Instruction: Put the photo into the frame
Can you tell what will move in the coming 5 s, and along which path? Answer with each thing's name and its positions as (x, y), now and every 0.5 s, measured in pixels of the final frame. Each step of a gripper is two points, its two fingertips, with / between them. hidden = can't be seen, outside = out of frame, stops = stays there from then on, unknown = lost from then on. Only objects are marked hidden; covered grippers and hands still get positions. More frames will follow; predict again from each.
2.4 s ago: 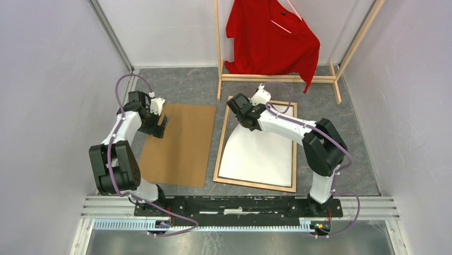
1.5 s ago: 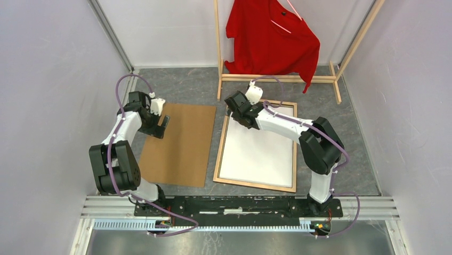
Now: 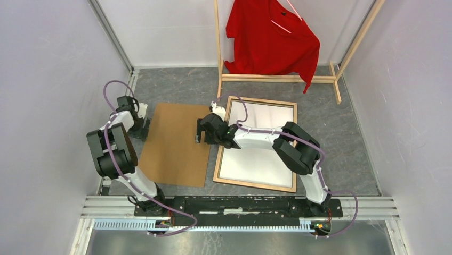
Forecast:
brown backing board: (179, 144) (179, 144) (179, 143) (173, 135) (174, 135) (180, 135) (188, 122) (188, 109) (179, 109) (176, 105) (178, 110)
robot's left gripper: (126, 137)/(142, 140) (130, 136)/(146, 139) (132, 136)/(147, 139) (129, 135)/(145, 138) (140, 133)/(154, 137) (139, 132)/(155, 136) (151, 107)/(165, 123) (157, 133)/(164, 156) (157, 131)/(160, 142) (155, 121)/(155, 121) (153, 115)/(153, 115)
robot's right gripper: (197, 137)/(215, 137) (195, 138)/(212, 140) (198, 133)/(212, 137) (194, 125)/(203, 129) (177, 128)/(182, 130) (198, 137)/(198, 137) (205, 114)/(205, 114) (206, 108)/(206, 108) (205, 107)/(205, 107) (199, 107)/(204, 113) (227, 117)/(235, 102)

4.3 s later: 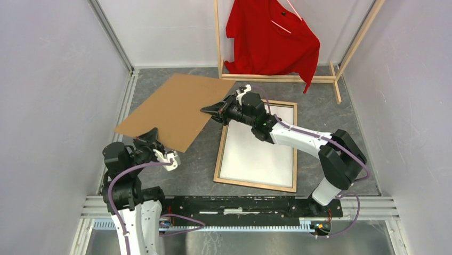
brown backing board: (176, 111) (177, 105) (178, 116) (175, 122) (171, 112) (167, 102) (191, 103) (216, 104) (229, 121) (249, 134) (258, 139)
robot's left gripper: (157, 128)/(157, 128) (153, 113)/(153, 113) (156, 128)/(156, 128) (158, 130)/(158, 130) (157, 127)/(157, 127) (137, 82)/(155, 103) (119, 64)/(147, 80) (120, 80)/(146, 90) (141, 106)/(161, 118) (156, 115)/(172, 128) (184, 121)/(195, 135)
robot's right gripper: (202, 110)/(202, 111) (217, 114)/(226, 110) (226, 123)/(230, 99) (213, 140)/(211, 118) (203, 120)/(203, 120) (203, 111)/(203, 111) (220, 99)/(220, 99) (243, 94)/(243, 94) (255, 111)/(255, 111) (275, 124)/(275, 124) (288, 132)/(288, 132)

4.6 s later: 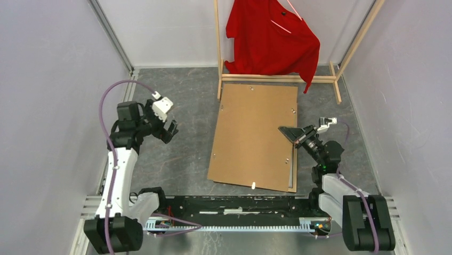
brown backing board: (255, 137) (258, 140) (262, 143) (262, 141) (260, 140) (260, 138) (260, 138) (260, 138) (259, 138) (261, 137) (262, 137)
robot's left gripper: (163, 116)/(178, 130) (186, 121)/(197, 135) (196, 121)/(205, 135) (203, 125)/(212, 137) (205, 127)/(213, 138) (209, 128)/(216, 140) (211, 129)/(217, 140) stops
robot's right gripper: (280, 127)/(280, 127) (287, 133)/(287, 133) (288, 132)/(288, 132) (286, 130)/(286, 130) (285, 127)/(285, 127) (285, 127)/(285, 127) (284, 126)/(284, 126) (283, 127)/(283, 127) (281, 127)/(281, 127) (280, 127)/(280, 128) (278, 121)/(288, 126)

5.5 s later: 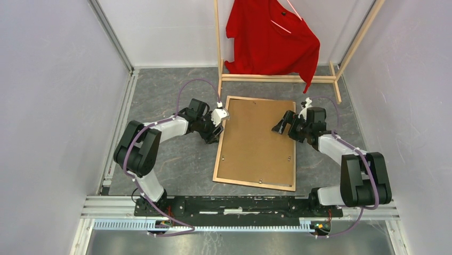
robot's right gripper: (273, 129)/(286, 135) (272, 133)/(290, 135) (277, 127)/(296, 127) (269, 139)/(270, 138) (264, 177)/(264, 177) (262, 179)/(262, 179) (261, 181)/(263, 181) stops

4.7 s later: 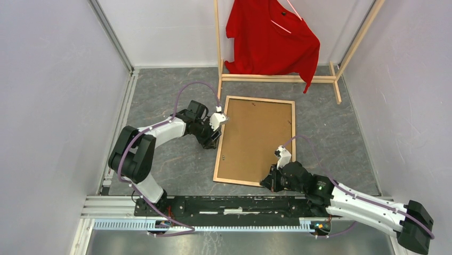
robot's left gripper: (211, 139)/(216, 147) (211, 139)/(216, 147) (212, 139)/(216, 148) (212, 139)/(216, 148) (212, 139)/(216, 148) (212, 140)/(216, 148) (211, 140)/(215, 148) (214, 139)/(218, 149) (219, 142)/(221, 146) stops
robot's right gripper: (260, 183)/(260, 183) (259, 182)/(259, 182) (257, 180)/(258, 180) (259, 180)/(260, 180) (261, 183)/(261, 183) (259, 181)/(260, 181) (256, 180)/(259, 179) (235, 170)/(243, 164) (226, 159)/(229, 155) (224, 164)/(228, 159) (222, 162)/(226, 158)

